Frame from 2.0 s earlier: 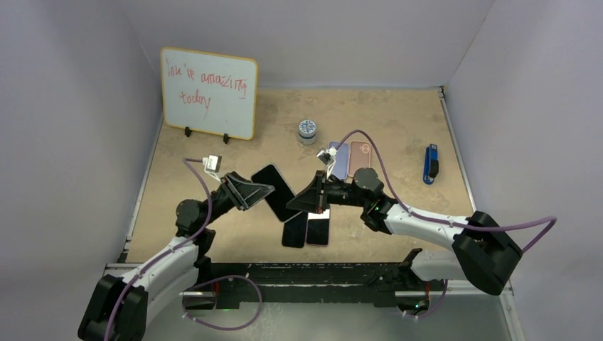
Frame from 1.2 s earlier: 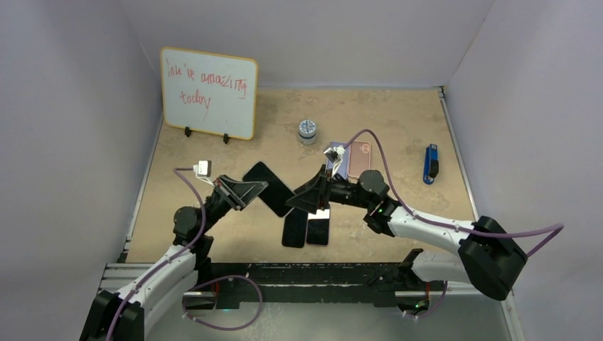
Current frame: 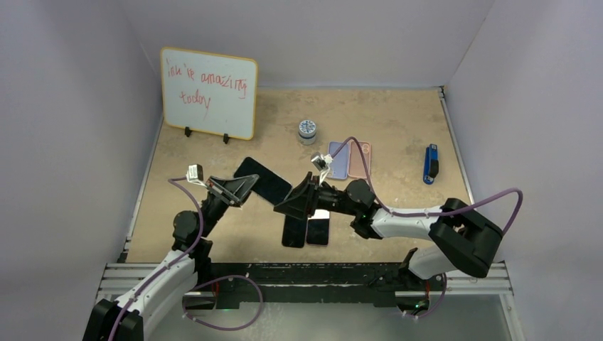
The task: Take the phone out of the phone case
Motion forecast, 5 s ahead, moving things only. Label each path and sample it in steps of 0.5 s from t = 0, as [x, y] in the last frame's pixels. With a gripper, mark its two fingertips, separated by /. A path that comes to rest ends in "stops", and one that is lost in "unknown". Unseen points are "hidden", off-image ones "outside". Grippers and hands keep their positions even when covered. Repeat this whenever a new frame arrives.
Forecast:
black smartphone: [263, 182] [265, 184] [270, 187] [274, 189] [279, 191] [282, 194] [284, 194] [287, 190] stops
clear phone case with white ring: [263, 182] [265, 184] [270, 187] [274, 189] [279, 191] [282, 194] [284, 194] [287, 190] stops
robot's left gripper: [258, 175]/[257, 174] [260, 177]/[260, 177] [267, 179]/[266, 178] [274, 179]/[273, 178] [282, 180]/[282, 181] [283, 186]/[283, 187] [286, 186]/[286, 188] [291, 181]/[291, 182] stops
robot's right gripper: [274, 207]/[275, 201] [275, 207]/[276, 204] [282, 211]/[282, 208] [292, 217]/[294, 208] [302, 227]/[305, 208] [294, 225]/[295, 212] [293, 222]/[293, 220] [293, 219]/[293, 218] stops

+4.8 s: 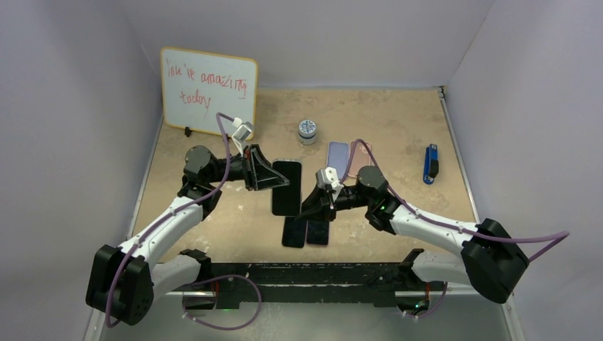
black smartphone: [286, 188] [285, 189] [287, 184] [294, 187] [297, 186] [302, 188] [303, 181] [302, 175] stops
clear phone case with white ring: [286, 188] [285, 189] [287, 184] [294, 187] [297, 186] [302, 188] [303, 181] [302, 175] stops
robot's left gripper: [289, 178]/[289, 180] [287, 181]/[287, 183] [289, 176]/[289, 177] [296, 180]/[295, 181] [298, 178]/[298, 179] [303, 183]/[303, 183] [306, 172]/[307, 171] [292, 168]/[300, 166] [286, 167]/[303, 169] [291, 181]/[311, 193] [295, 184]/[310, 195]
robot's right gripper: [294, 218]/[293, 212] [296, 216]/[295, 213] [299, 207]/[299, 205] [303, 201]/[303, 199] [305, 205]/[305, 202] [304, 201]/[304, 198] [305, 193]/[306, 193] [305, 187]/[305, 186] stops

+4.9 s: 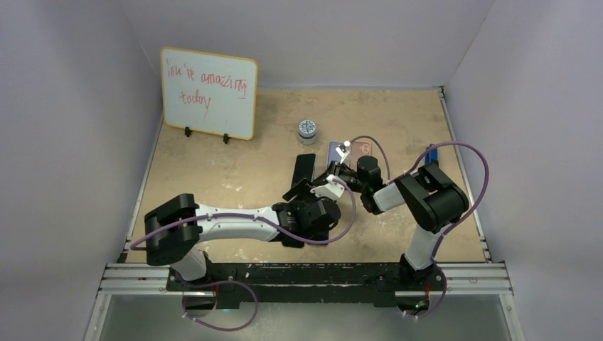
black smartphone: [301, 175] [301, 175] [300, 176] [298, 183] [282, 197] [270, 206] [267, 212] [266, 216] [266, 218] [274, 221] [278, 223]
clear phone case with white ring: [302, 175] [303, 175] [303, 175] [305, 171] [312, 166] [316, 163] [318, 163] [319, 162] [320, 161] [320, 160] [329, 159]
robot's left gripper: [296, 184]/[310, 196] [295, 181]/[308, 190] [299, 183]/[302, 185] [296, 192]/[298, 193] [271, 208]/[273, 209] [261, 218]/[264, 219] [264, 225]/[272, 230] [261, 219]/[280, 228] [252, 200]/[274, 200] [264, 214]/[282, 212] [260, 214]/[279, 212]
robot's right gripper: [306, 186]/[306, 186] [304, 186]/[305, 186] [304, 183]/[304, 183] [307, 181]/[307, 181] [313, 176]/[313, 176] [317, 176]/[318, 176] [319, 175]/[319, 175] [319, 174]/[320, 174] [320, 172]/[321, 173] [321, 172]/[321, 172] [330, 168]/[331, 168]

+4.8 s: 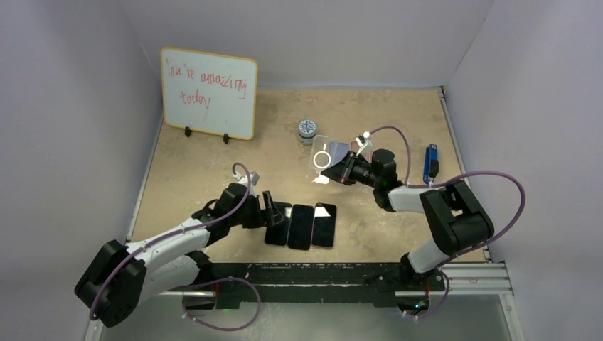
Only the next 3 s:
clear phone case with white ring: [322, 159] [344, 159] [366, 159] [384, 159] stops
robot's left gripper: [265, 219]/[282, 217] [243, 177]/[268, 178] [207, 168]/[237, 169] [204, 171]/[234, 173] [204, 171]/[234, 173] [198, 171]/[229, 171] [174, 166]/[208, 161]
robot's right gripper: [323, 171]/[323, 172] [356, 159]/[357, 159] [385, 166]/[386, 166] [384, 169]/[386, 169] [381, 166]/[390, 169] [390, 149]/[414, 156] [425, 136]/[457, 145]

